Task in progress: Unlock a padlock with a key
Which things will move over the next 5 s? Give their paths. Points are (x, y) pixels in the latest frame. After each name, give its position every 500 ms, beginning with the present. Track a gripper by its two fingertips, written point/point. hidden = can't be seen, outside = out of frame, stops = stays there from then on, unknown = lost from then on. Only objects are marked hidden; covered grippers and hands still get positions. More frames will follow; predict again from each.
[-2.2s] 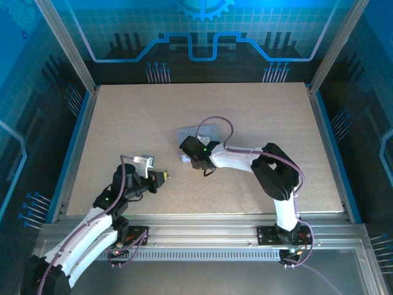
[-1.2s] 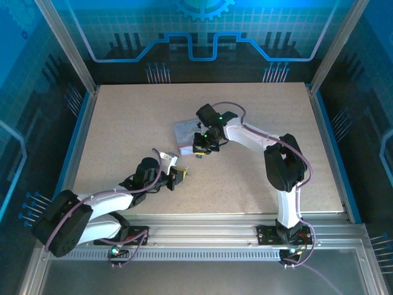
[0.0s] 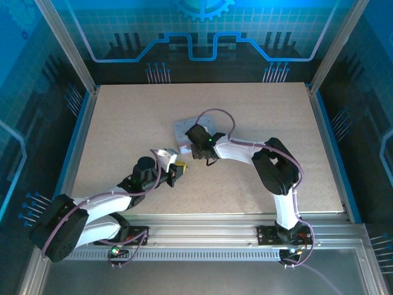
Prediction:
light blue tin box: (195, 134) (195, 134) (194, 135) (193, 135) (192, 137) (190, 141) (191, 143) (192, 142) (193, 142) (195, 145) (196, 148)
small blue padlock: hidden hidden hidden hidden (191, 153) (189, 155) (190, 157) (191, 157) (191, 158) (193, 163) (195, 168)
small metal keys: (187, 167) (185, 168) (185, 169) (186, 171) (187, 170) (188, 165) (187, 163) (188, 163) (189, 163) (191, 168) (194, 173)
robot's left gripper: (184, 164)/(184, 164) (182, 166)/(182, 166) (181, 168)/(181, 168) (182, 169)/(182, 169) (186, 169)/(186, 169) (186, 166)/(186, 166) (186, 163)/(186, 163) (186, 163)/(186, 163) (188, 163)/(188, 163) (190, 165)/(190, 165) (193, 172)/(193, 172)
robot's right gripper: (198, 150)/(207, 149) (197, 149)/(205, 149) (198, 148)/(202, 148) (194, 148)/(197, 148) (190, 153)/(192, 154) (190, 152)/(193, 153) (190, 155)/(193, 156) (190, 155)/(193, 156) (191, 156)/(193, 157) (191, 159)/(194, 160) (191, 159)/(203, 163)

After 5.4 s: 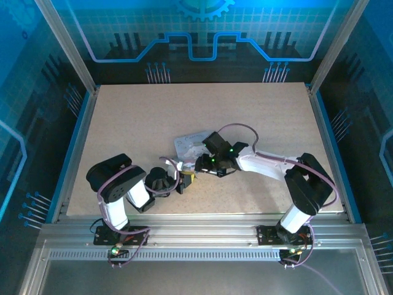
robot's right gripper: (199, 168)/(209, 171) (196, 168)/(205, 172) (198, 170)/(206, 174) (196, 167)/(203, 172) (198, 168)/(201, 171) (199, 170)/(202, 172) (202, 170)/(205, 171) (198, 170)/(203, 172) stops

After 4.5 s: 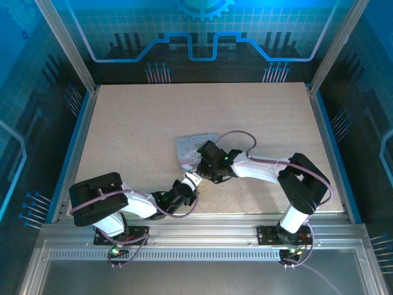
small blue padlock: hidden hidden hidden (205, 173) (212, 169) (211, 169) (214, 168) (218, 167) (218, 166) (219, 163) (220, 160)
small metal keys: hidden hidden hidden (203, 177) (209, 173) (208, 173) (211, 172) (215, 171) (216, 169) (216, 167) (218, 163)
robot's left gripper: (195, 181)/(195, 181) (194, 181)/(194, 181) (195, 181)/(195, 181) (188, 171)/(197, 177) (183, 170)/(188, 173) (194, 173)/(196, 174) (197, 172)/(198, 172) (199, 171)/(199, 171) (198, 171)/(198, 171) (196, 171)/(196, 171) (187, 167)/(188, 167)
robot's right gripper: (201, 172)/(205, 175) (200, 173)/(203, 175) (200, 174)/(201, 174) (209, 171)/(209, 171) (217, 166)/(217, 166) (215, 166)/(215, 166) (217, 165)/(217, 165) (222, 165)/(222, 165) (222, 162)/(222, 162) (222, 161)/(222, 161) (227, 154)/(227, 154)

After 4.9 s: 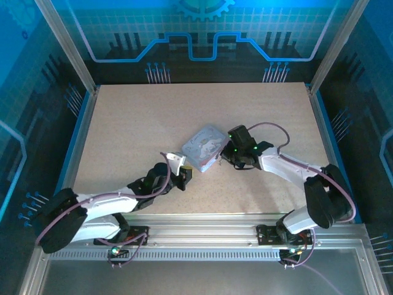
small blue padlock: (221, 159) (214, 161) (204, 187) stops
small metal keys: (220, 163) (212, 164) (205, 194) (204, 198) stops
robot's left gripper: (190, 168)/(191, 168) (165, 160)/(170, 161) (153, 164)/(168, 166) (152, 166)/(167, 168) (152, 167)/(167, 169) (142, 154)/(165, 157) (130, 144)/(153, 146) (129, 141)/(150, 142) (125, 138)/(147, 139) (129, 142)/(149, 143) (128, 136)/(149, 137)
robot's right gripper: (226, 156)/(226, 156) (216, 156)/(216, 156) (207, 186)/(207, 186) (201, 192)/(201, 192) (205, 191)/(213, 191) (215, 164)/(238, 164) (257, 150)/(281, 150) (266, 143)/(288, 146) (260, 136)/(281, 137) stops

